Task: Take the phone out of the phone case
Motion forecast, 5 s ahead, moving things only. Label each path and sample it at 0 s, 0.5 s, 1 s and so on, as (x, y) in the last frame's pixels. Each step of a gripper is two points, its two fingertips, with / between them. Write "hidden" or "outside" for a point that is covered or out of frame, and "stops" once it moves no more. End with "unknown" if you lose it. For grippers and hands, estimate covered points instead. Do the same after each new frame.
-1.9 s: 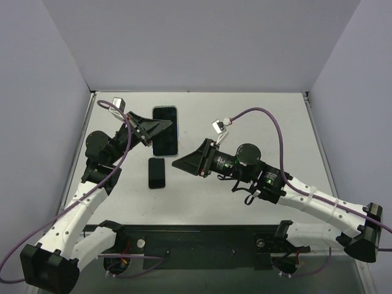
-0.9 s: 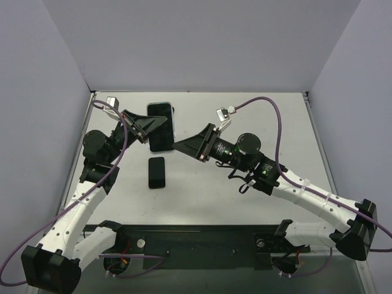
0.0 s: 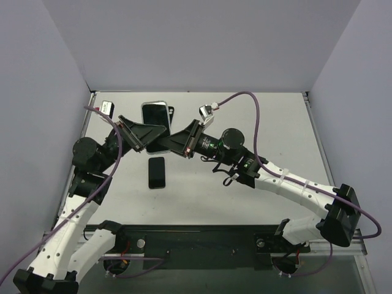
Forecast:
black smartphone: (156, 127) (171, 130) (174, 127) (174, 126) (164, 129) (168, 133) (189, 132) (189, 138) (183, 162) (178, 170) (179, 169)
clear phone case with white ring: (156, 127) (171, 130) (174, 127) (174, 126) (166, 131) (176, 149) (160, 171) stops
robot's left gripper: (164, 129)/(164, 126) (145, 150)/(150, 150) (161, 151)/(164, 151) (163, 147)/(164, 148) (165, 145)/(166, 144) (155, 145)/(155, 145) (140, 151)/(147, 147) (141, 174)/(157, 167) (142, 182)/(158, 175) (141, 176)/(154, 167) (144, 176)/(152, 170)
robot's right gripper: (159, 142)/(159, 142) (173, 145)/(173, 145) (177, 143)/(177, 143) (175, 139)/(175, 140) (167, 144)/(167, 144) (167, 148)/(167, 148) (190, 143)/(190, 143) (186, 138)/(187, 138) (182, 173)/(182, 173) (177, 177)/(181, 178) (176, 169)/(186, 170)

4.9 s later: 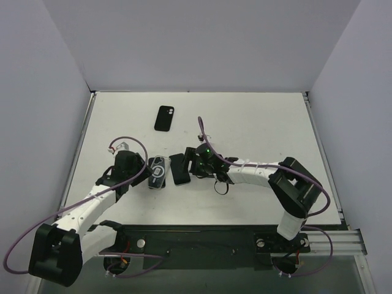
clear phone case with white ring: (159, 172) (157, 171) (156, 170) (156, 169) (156, 169) (154, 168) (152, 166) (162, 147) (183, 124) (187, 118) (184, 120)
robot's left gripper: (143, 176)/(152, 170) (144, 179)/(150, 175) (144, 180)/(150, 176) (144, 180)/(149, 176) (144, 179)/(149, 175) (144, 179)/(149, 175) (143, 179)/(148, 175) (132, 174)/(143, 165) (128, 160)/(144, 151) (131, 161)/(147, 153) (132, 159)/(148, 152)
robot's right gripper: (180, 169)/(191, 170) (165, 174)/(169, 175) (161, 169)/(165, 171) (155, 163)/(158, 164) (158, 166)/(163, 168) (156, 168)/(159, 170) (153, 167)/(154, 168) (148, 163)/(148, 164) (183, 120)/(184, 120) (186, 122)/(187, 122) (178, 116)/(178, 116)

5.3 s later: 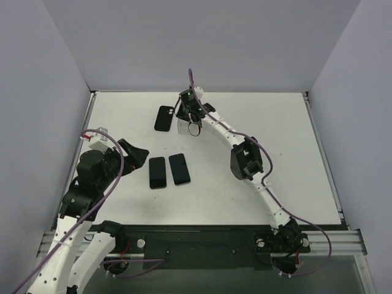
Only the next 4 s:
clear phone case with white ring: (183, 121) (176, 120) (173, 120) (173, 120) (174, 118) (178, 119) (184, 120) stops
robot's left gripper: (132, 158)/(148, 150) (132, 156)/(148, 149) (145, 153)/(158, 146) (147, 149)/(159, 143) (146, 149)/(157, 142) (145, 148)/(156, 142) (145, 148)/(156, 142) (146, 150)/(157, 144) (151, 157)/(163, 154)
robot's right gripper: (178, 114)/(178, 115) (172, 113)/(179, 116) (180, 122)/(186, 124) (178, 122)/(182, 125) (180, 126)/(181, 126) (186, 126)/(186, 126) (188, 125)/(193, 127) (205, 136)/(221, 140) (262, 161)/(280, 167)

